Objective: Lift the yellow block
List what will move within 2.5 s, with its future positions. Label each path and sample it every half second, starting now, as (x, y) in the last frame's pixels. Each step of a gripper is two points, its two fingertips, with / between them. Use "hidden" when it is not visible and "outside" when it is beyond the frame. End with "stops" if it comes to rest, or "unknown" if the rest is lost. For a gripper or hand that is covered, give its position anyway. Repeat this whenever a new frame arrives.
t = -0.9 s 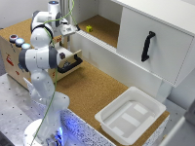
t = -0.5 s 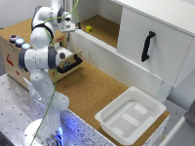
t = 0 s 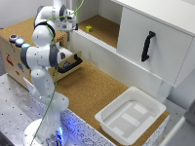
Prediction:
gripper: (72, 29)/(62, 29) (74, 26)/(65, 25) (81, 25)/(73, 23) (88, 26)/(80, 23) (92, 28)/(83, 25) (92, 27)/(83, 25)

